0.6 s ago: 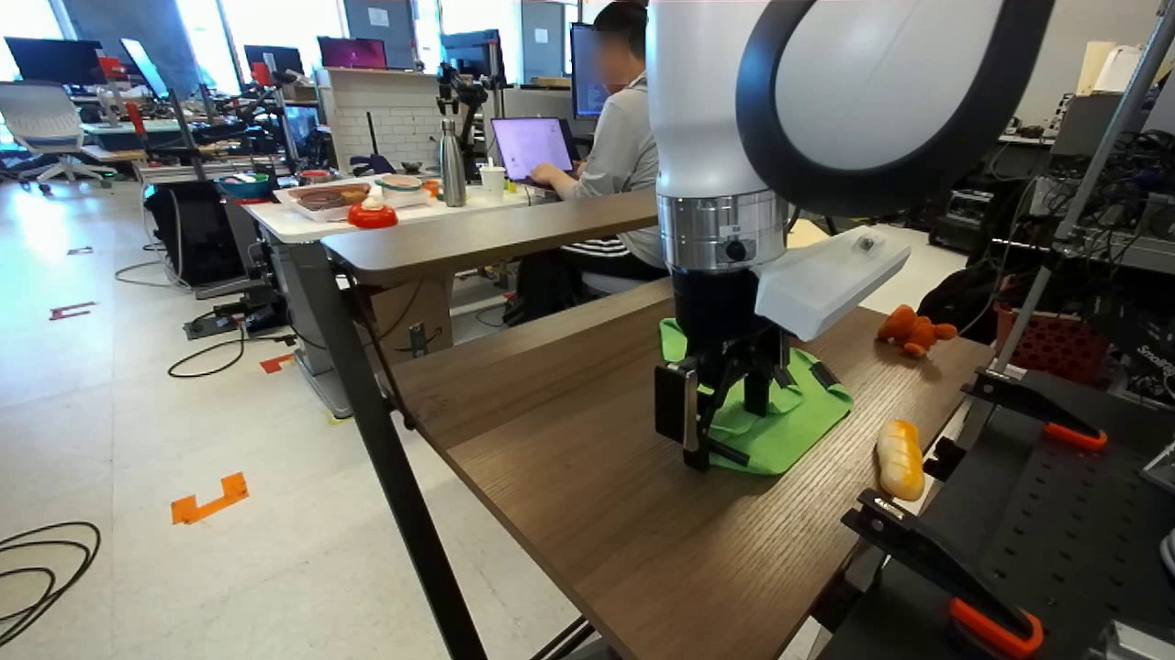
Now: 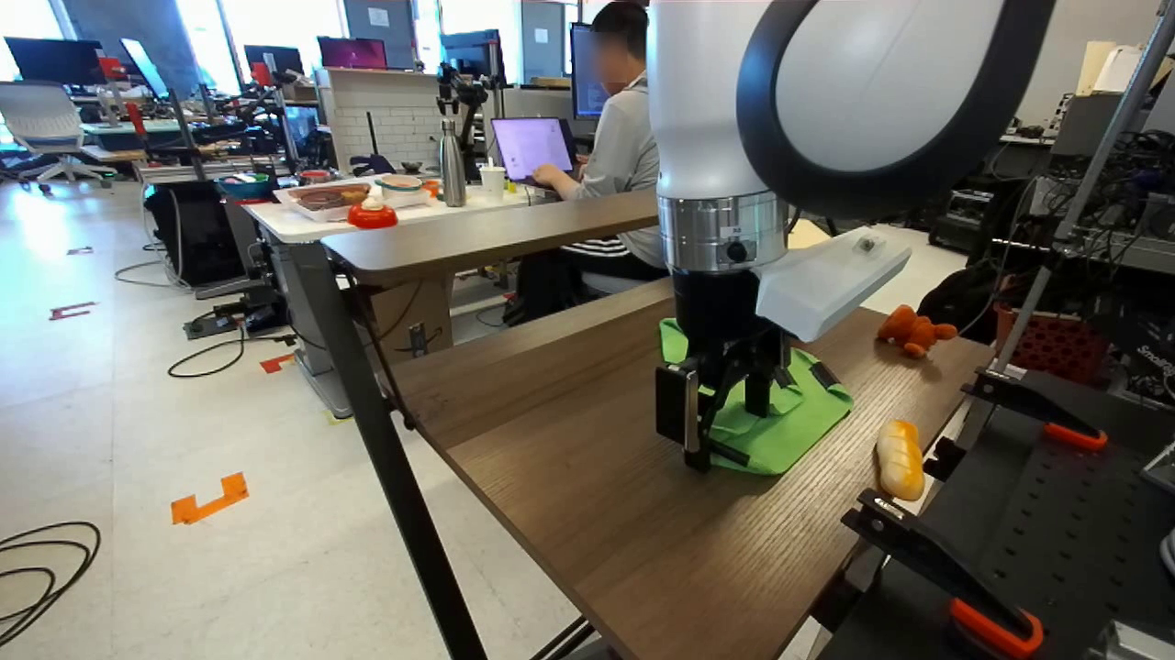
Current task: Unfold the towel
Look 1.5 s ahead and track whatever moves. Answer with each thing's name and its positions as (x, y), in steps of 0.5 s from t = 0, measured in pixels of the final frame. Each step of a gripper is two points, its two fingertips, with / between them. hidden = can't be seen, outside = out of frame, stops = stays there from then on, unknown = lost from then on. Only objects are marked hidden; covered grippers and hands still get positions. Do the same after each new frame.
gripper: (754, 413)/(701, 464) (759, 360)/(699, 402) stops

